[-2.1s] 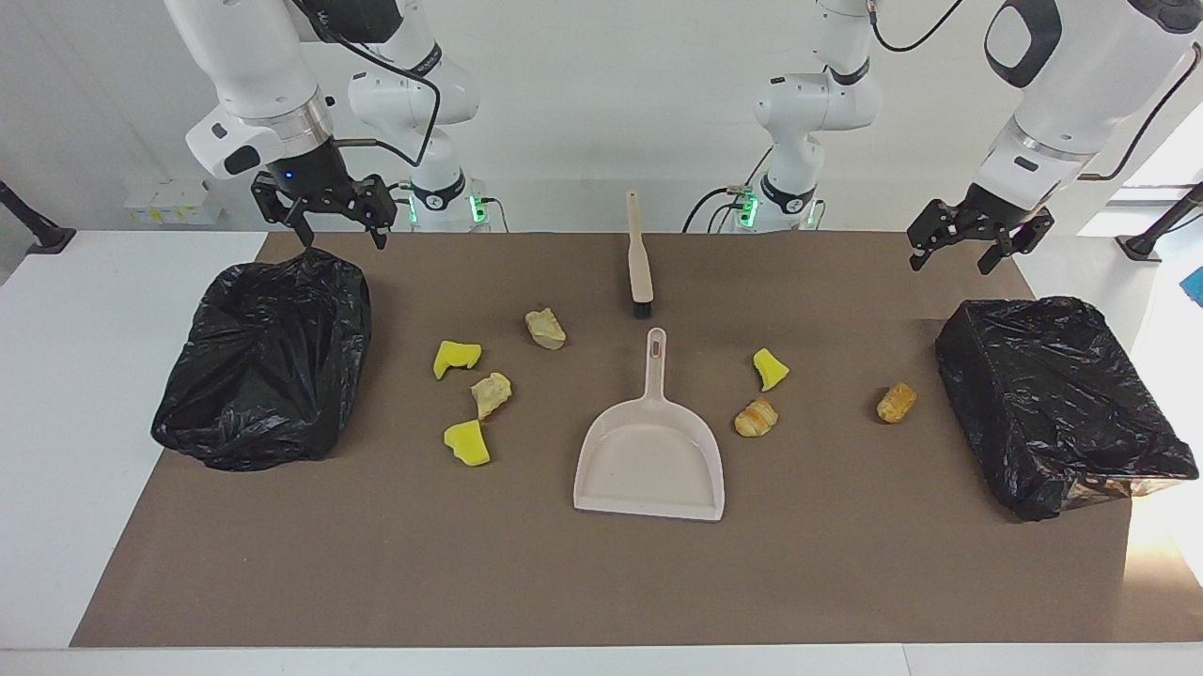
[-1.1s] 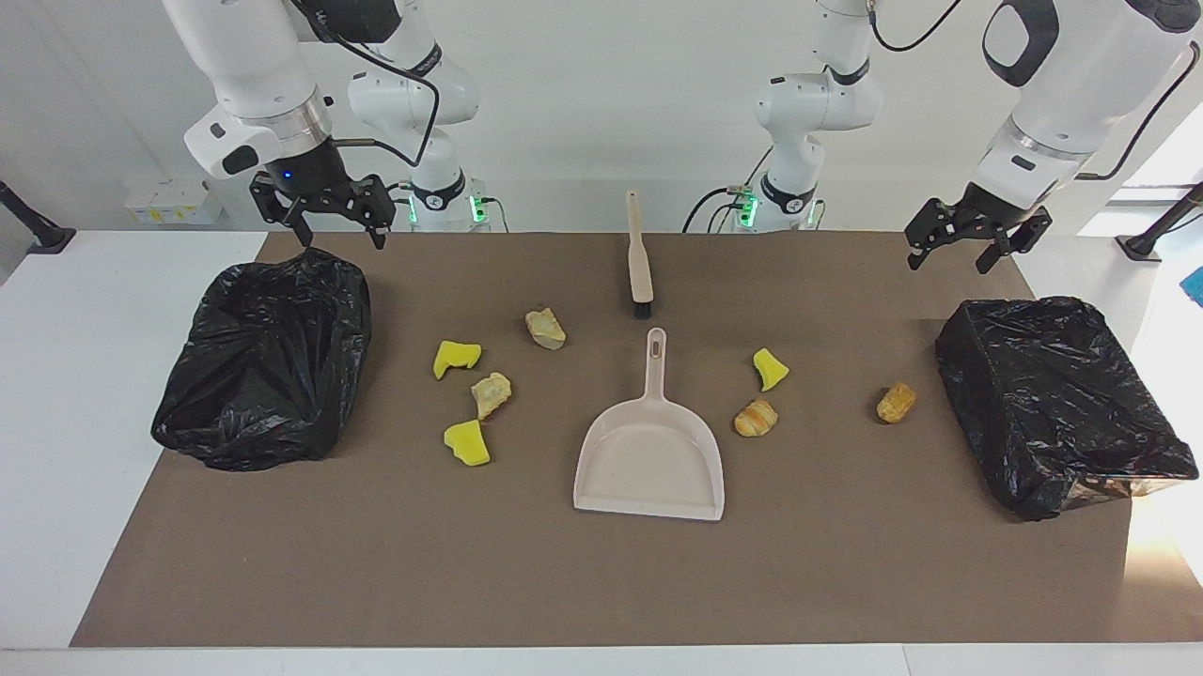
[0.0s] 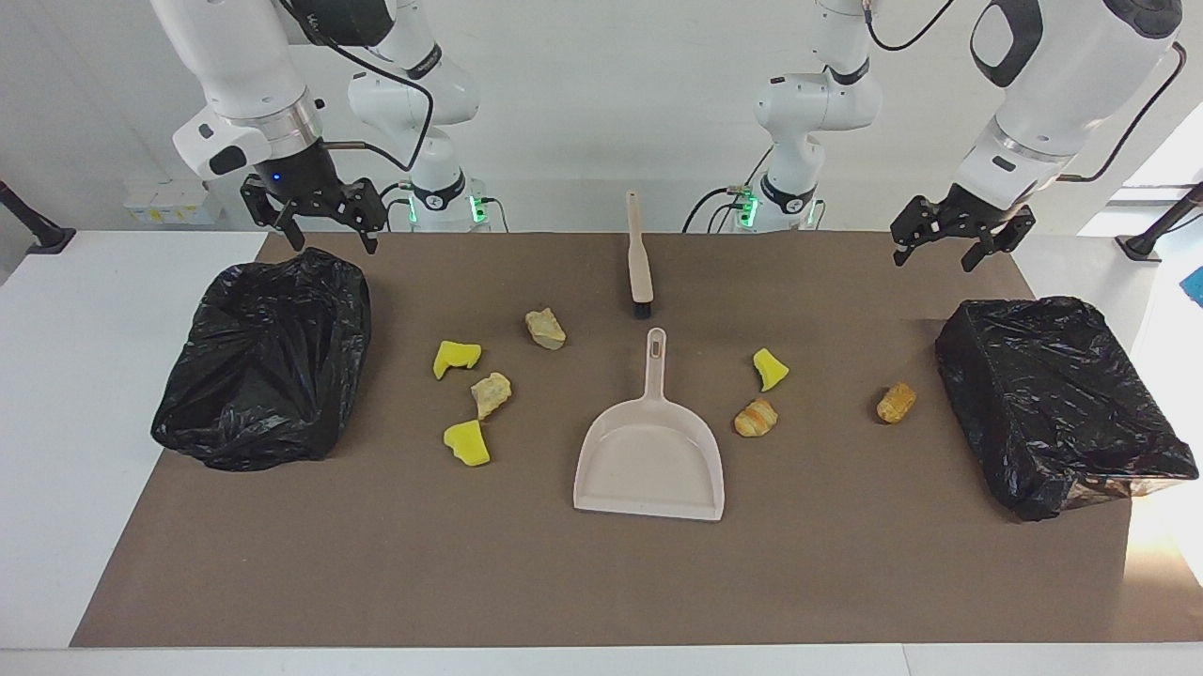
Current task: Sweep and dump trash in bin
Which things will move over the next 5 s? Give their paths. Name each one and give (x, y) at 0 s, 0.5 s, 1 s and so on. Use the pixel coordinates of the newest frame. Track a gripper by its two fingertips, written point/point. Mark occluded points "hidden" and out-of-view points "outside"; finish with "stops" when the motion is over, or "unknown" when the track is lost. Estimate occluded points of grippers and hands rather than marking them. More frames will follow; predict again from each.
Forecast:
beige hand brush: (639, 261) (639, 261) (639, 261) (639, 261) (639, 261) hidden hidden hidden (803, 297) (867, 340) (939, 361)
robot's left gripper: (860, 260)/(921, 269) (759, 269)/(814, 278) (669, 252)/(717, 260) (613, 231)/(656, 238) (616, 231)/(649, 235) (621, 234)/(642, 237) (635, 236)/(647, 237) (684, 214)/(697, 213) (767, 258)/(781, 256) (838, 304)/(852, 303) (907, 332)/(920, 330)
robot's right gripper: (310, 246)/(377, 250) (323, 253)/(391, 256) (385, 303)/(451, 305) (498, 367)/(557, 375) (605, 398)/(659, 405) (632, 400)/(686, 402) (640, 403)/(677, 405) (631, 402)/(680, 404) (632, 388)/(679, 390) (638, 389)/(671, 391) (645, 393)/(662, 393)

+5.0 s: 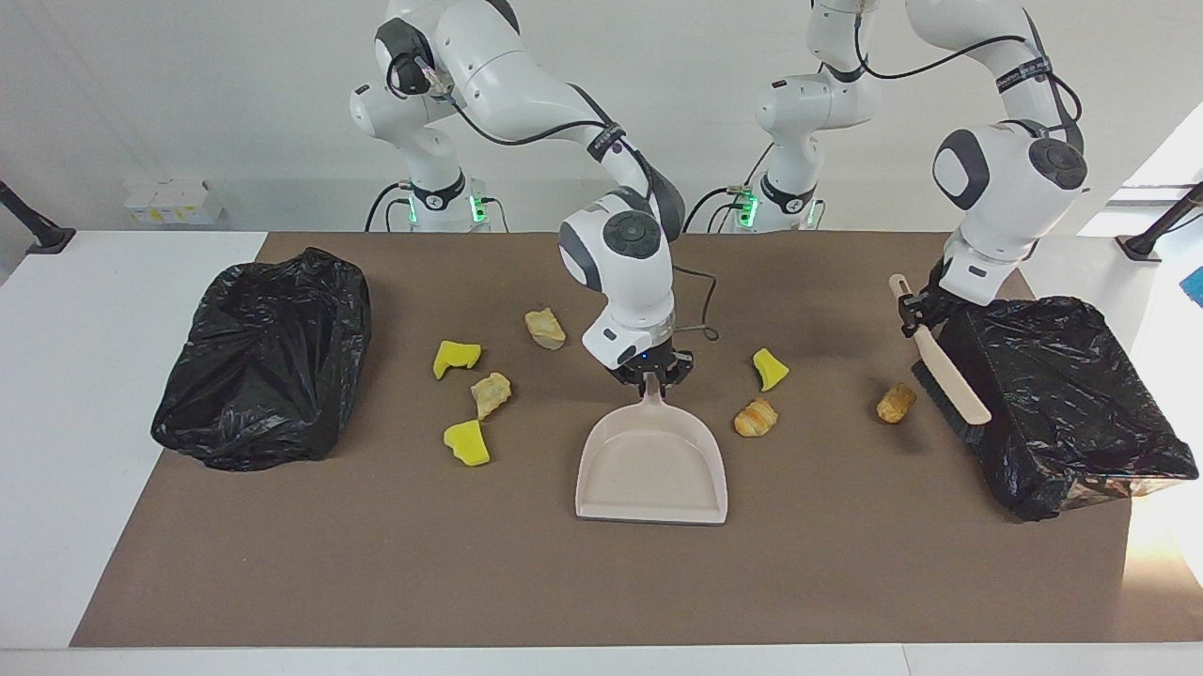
beige dustpan: (650, 453) (635, 460) (614, 435) (593, 409) (595, 401) (603, 398) (615, 400) (618, 400) (618, 391) stops
beige hand brush: (944, 362) (917, 371) (869, 374) (818, 377) (810, 377) (812, 376) (783, 372) (739, 368) (690, 373) (681, 362) (704, 330)
yellow sponge piece: (771, 368) (771, 368) (764, 365) (757, 361) (756, 361) (756, 361) (747, 357) (730, 351) stops
striped golden bread piece: (756, 419) (756, 419) (753, 420) (750, 420) (750, 421) (750, 421) (745, 424) (724, 432) (689, 441) stops
orange-brown nugget: (897, 402) (888, 398) (837, 396) (783, 393) (773, 392) (773, 392) (759, 391) (715, 389) (662, 403) (639, 409) (636, 410)
robot's left gripper: (909, 333)/(923, 331) (895, 341)/(908, 340) (824, 349)/(837, 349) (771, 345)/(783, 344) (824, 355)/(835, 351) (789, 349)/(800, 346) (761, 344)/(773, 342) (713, 339)/(725, 338) (664, 347)/(676, 346) (649, 334)/(662, 334) (677, 305)/(687, 299)
robot's right gripper: (644, 394)/(661, 394) (598, 400)/(615, 395) (547, 393)/(560, 381) (532, 382)/(540, 367) (530, 389)/(532, 373) (545, 391)/(546, 375) (558, 395)/(559, 379) (562, 393)/(563, 377) (564, 383)/(566, 367) stops

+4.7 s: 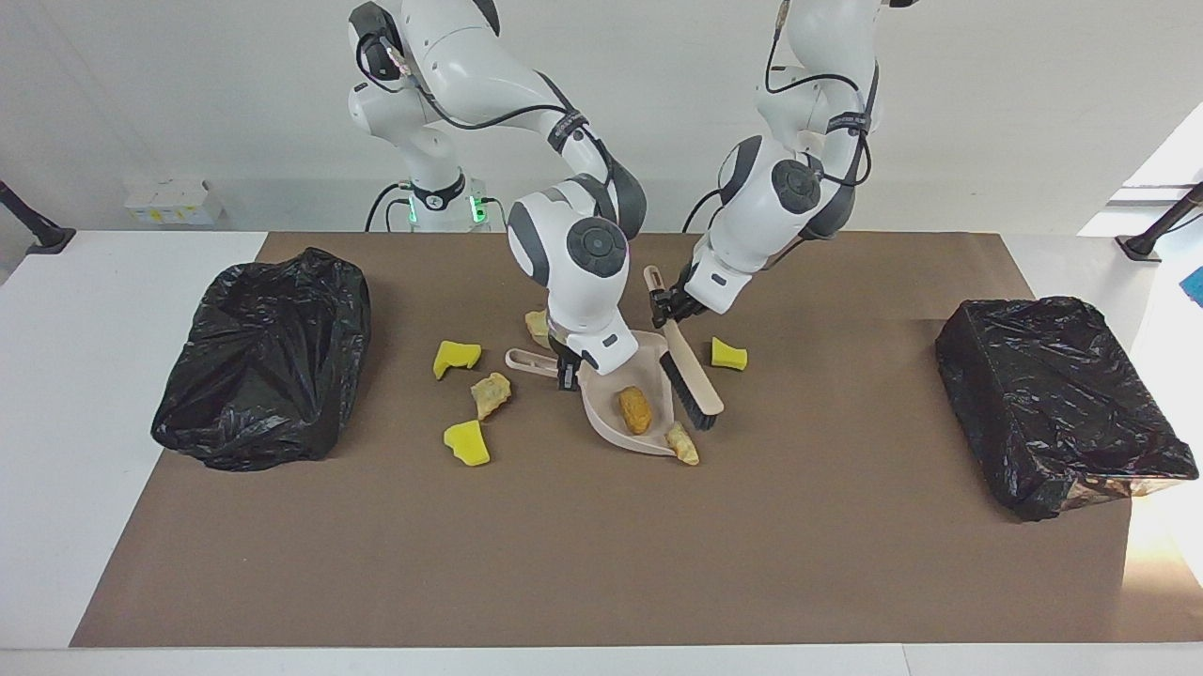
beige dustpan: (617, 389) (618, 390) (618, 391) (618, 391) (617, 391) (615, 392) (615, 392) (615, 392) (605, 397) (584, 399) (488, 373)
beige hand brush: (686, 355) (718, 310) (722, 323) (687, 357) (662, 356) (735, 395) (701, 394) (659, 385) (723, 402) (780, 414) (798, 414)
yellow sponge piece: (729, 355) (729, 355) (721, 360) (676, 399) (642, 407) (644, 412) (636, 407) (628, 402) (624, 405) (605, 406) (507, 379)
striped golden bread piece: (682, 443) (684, 445) (684, 445) (684, 445) (681, 440) (682, 441) (655, 434) (632, 428) (629, 434) (609, 438) (506, 413)
orange-brown nugget: (635, 409) (637, 411) (637, 411) (636, 411) (612, 408) (607, 409) (603, 407) (600, 406) (593, 411) (571, 413) (471, 388)
robot's left gripper: (660, 319)/(672, 316) (690, 291)/(698, 283) (685, 311)/(694, 304) (665, 339)/(677, 337) (644, 326)/(657, 325) (716, 364)/(729, 363) (689, 369)/(703, 370) (656, 348)/(669, 350) (717, 373)/(730, 373) (776, 382)/(790, 380) (799, 379)/(813, 377)
robot's right gripper: (564, 382)/(566, 366) (566, 384)/(567, 368) (565, 384)/(567, 368) (565, 384)/(567, 368) (565, 384)/(566, 368) (563, 385)/(565, 369) (562, 385)/(564, 369) (562, 385)/(564, 369) (552, 389)/(555, 373) (506, 387)/(510, 370) (408, 363)/(415, 346)

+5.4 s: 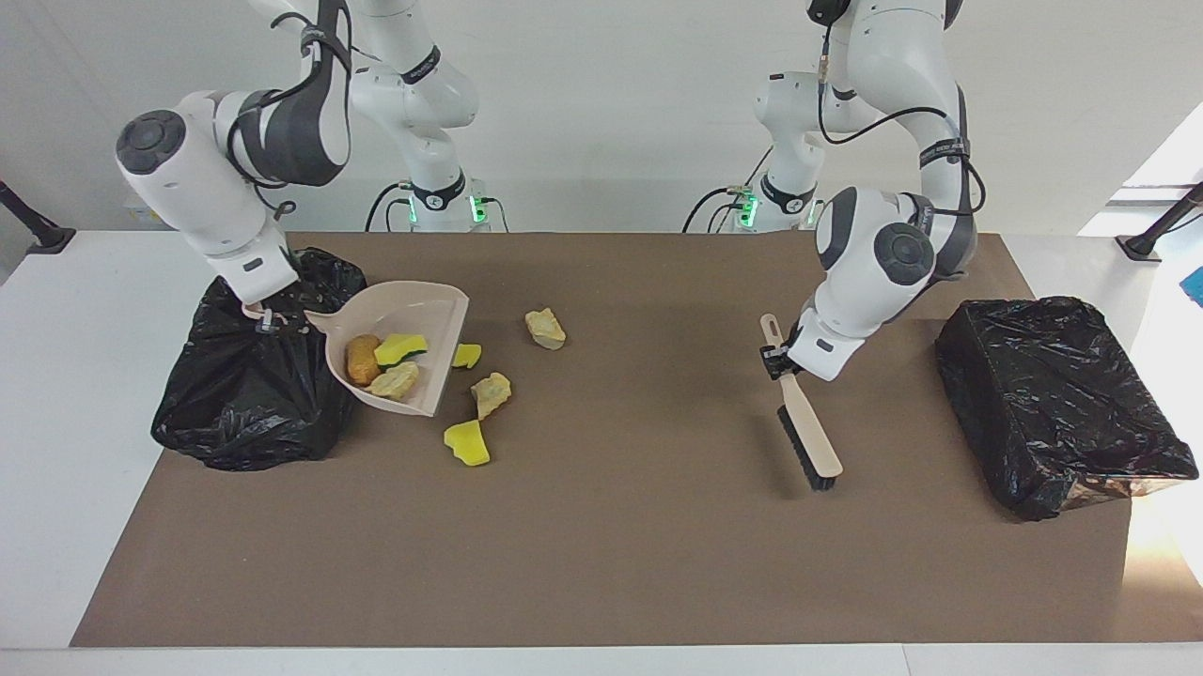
beige dustpan: (383, 342) (284, 314) (235, 310) (223, 318) (228, 315) (200, 303) (224, 313) (311, 343) (494, 407) (592, 441) (675, 446)
beige hand brush: (803, 411) (724, 357) (700, 316) (694, 302) stops
yellow sponge piece: (400, 347) (298, 318) (253, 313) (267, 326) (321, 340) stops
striped golden bread piece: (395, 381) (293, 348) (247, 344) (254, 363) (294, 386) (282, 385) stops
orange-brown nugget: (363, 359) (260, 330) (212, 323) (232, 334) (297, 350) (290, 351) hidden hidden (291, 351) stops
robot's left gripper: (776, 376)/(790, 374) (691, 319)/(704, 318) (672, 273)/(684, 271) (670, 281)/(692, 278) (710, 309)/(756, 302) (769, 357)/(820, 351) (847, 363)/(895, 351) (911, 354)/(953, 336) (913, 328)/(969, 325) (943, 288)/(1004, 289) (940, 279)/(1005, 280)
robot's right gripper: (316, 334)/(323, 317) (200, 304)/(207, 289) (136, 292)/(145, 276) (161, 298)/(169, 282) (155, 283)/(165, 266) (117, 258)/(130, 242) (193, 286)/(210, 273) (324, 306)/(344, 298) (459, 344)/(479, 340) (587, 369)/(606, 368) (656, 388)/(674, 387)

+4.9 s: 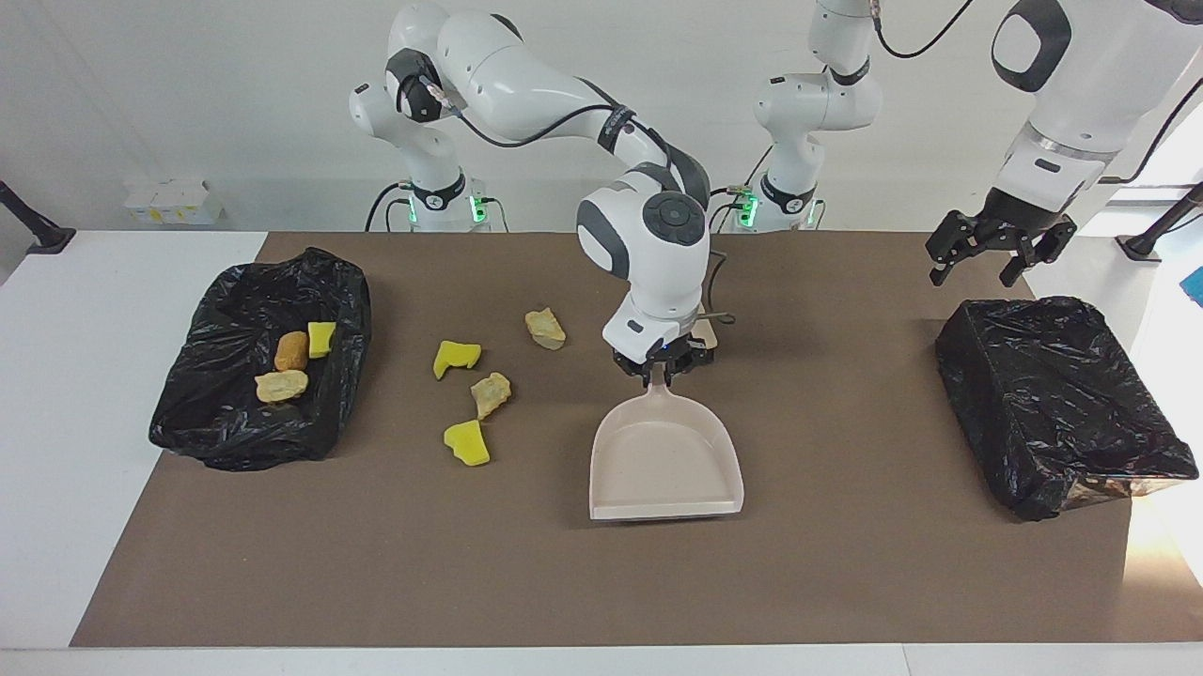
beige dustpan: (664, 449) (708, 439) (718, 437) stops
robot's left gripper: (940, 279)/(1006, 280) (949, 279)/(1014, 279) (925, 275)/(991, 277) (904, 266)/(970, 270) (899, 264)/(965, 268) (900, 264)/(966, 269) (900, 267)/(966, 272) (844, 305)/(908, 314) (771, 357)/(831, 367) (705, 368)/(759, 375) (685, 353)/(731, 358)
robot's right gripper: (647, 384)/(665, 383) (689, 375)/(707, 374) (699, 375)/(716, 374) (703, 375)/(721, 374) (702, 373)/(726, 372) (698, 345)/(730, 342) (670, 285)/(717, 278) (657, 258)/(700, 249) (652, 251)/(692, 242) stops

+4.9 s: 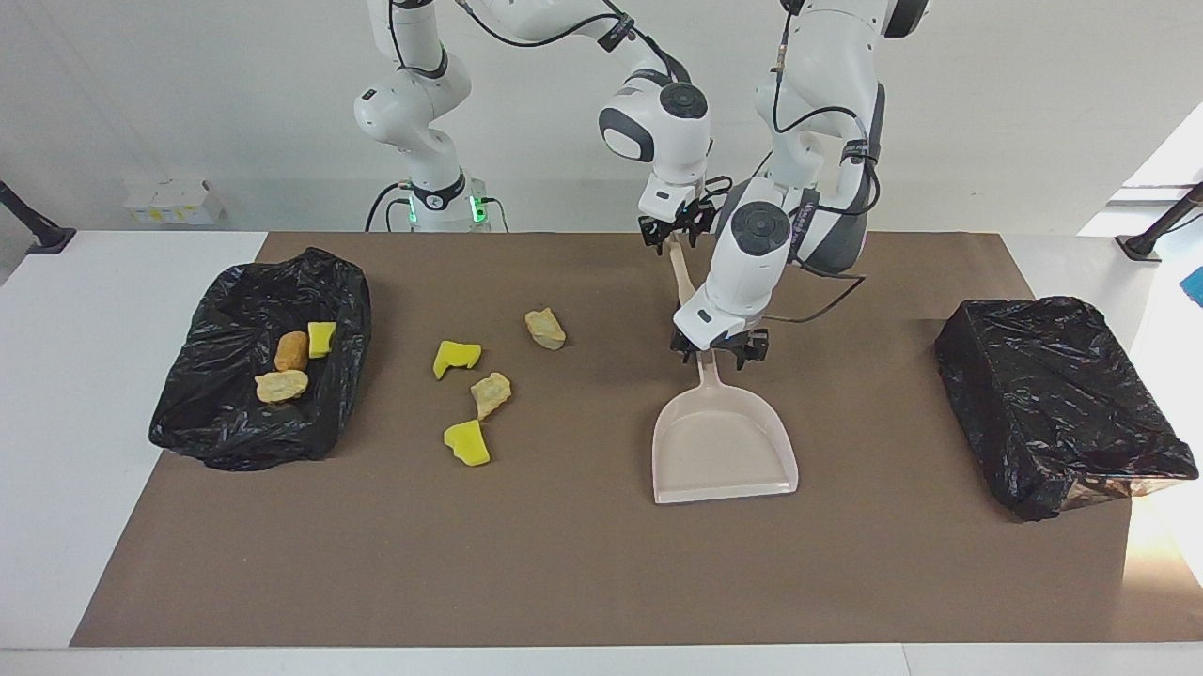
beige dustpan: (722, 434) (720, 432) (720, 432) (718, 430) (718, 430) (729, 439) (733, 410) (737, 380) (735, 371) (728, 380) (724, 385)
beige hand brush: (694, 304) (687, 299) (679, 287) (598, 277) (508, 298) (431, 320) (459, 334) (491, 347) (497, 369) (481, 399) (472, 417)
yellow sponge piece: (455, 357) (455, 357) (455, 357) (455, 357) (455, 357) (455, 357) (486, 369) (517, 381) hidden hidden hidden
pale bread chunk: (491, 394) (491, 394) (491, 394) (491, 394) (491, 394) (491, 394) (506, 403) (521, 413) (531, 427) (535, 447) (538, 458)
yellow sponge piece: (466, 443) (466, 443) (466, 443) (466, 443) (466, 443) (466, 443) (470, 445) (474, 446) (484, 446) (500, 444) (509, 443)
robot's left gripper: (686, 358)/(735, 364) (699, 352)/(716, 352) (693, 355)/(720, 355) (697, 358)/(715, 358) (698, 358)/(715, 358) (708, 362)/(726, 362) (763, 345)/(782, 348) (792, 313)/(809, 322) (796, 297)/(808, 310) (789, 323)/(801, 336) (781, 340)/(793, 353)
robot's right gripper: (660, 253)/(691, 245) (669, 251)/(681, 248) (656, 239)/(668, 237) (586, 215)/(599, 215) (517, 236)/(531, 238) (453, 258)/(466, 262) (458, 266)/(470, 270) (502, 293)/(515, 295) (519, 299)/(533, 301) (480, 336)/(495, 336) (446, 359)/(462, 357)

